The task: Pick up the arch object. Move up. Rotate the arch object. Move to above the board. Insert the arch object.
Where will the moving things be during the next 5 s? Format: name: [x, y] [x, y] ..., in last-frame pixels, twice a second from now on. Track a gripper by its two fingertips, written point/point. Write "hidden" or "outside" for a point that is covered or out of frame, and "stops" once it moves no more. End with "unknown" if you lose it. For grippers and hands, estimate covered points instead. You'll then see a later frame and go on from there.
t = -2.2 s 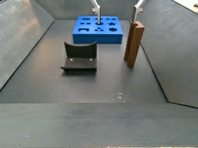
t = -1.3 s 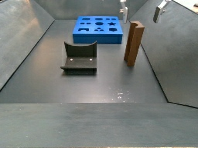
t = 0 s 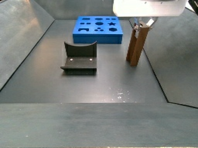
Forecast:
brown arch block: [138, 44] [140, 39] [141, 34] [143, 29] [131, 18] [128, 13] [128, 18] [127, 30] [125, 42] stops
gripper: [135, 37]/[145, 37] [137, 36]/[147, 36] [137, 34]/[147, 33] [140, 20]/[151, 20] outside outside [126, 2]/[139, 2] [123, 21]/[135, 21] [121, 35]/[131, 35] [114, 28]/[139, 28] [117, 13]/[144, 14]

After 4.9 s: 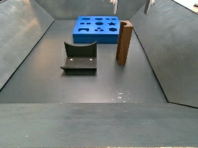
brown arch block: [124, 43] [124, 43] [124, 43] [124, 43] [124, 43] [124, 43] [124, 39] [123, 35] [124, 25] [126, 9] [123, 4]
gripper: [117, 13]/[143, 14] [117, 12]/[144, 15] [119, 11]/[143, 17] [122, 10]/[140, 18] [125, 10]/[136, 18] [128, 11]/[134, 21] [125, 26]/[130, 37] [125, 33]/[127, 38] [126, 16]/[129, 20] outside/[132, 0] outside

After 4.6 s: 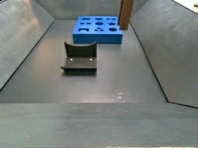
brown arch block: [127, 6] [122, 3] [119, 1] hidden hidden hidden hidden hidden [99, 1] [94, 1] [90, 2]

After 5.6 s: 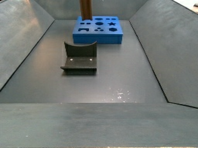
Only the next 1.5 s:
brown arch block: [86, 4] [83, 5] [79, 7] [80, 11]
gripper: outside outside [74, 0]/outside [75, 4]/[84, 4]

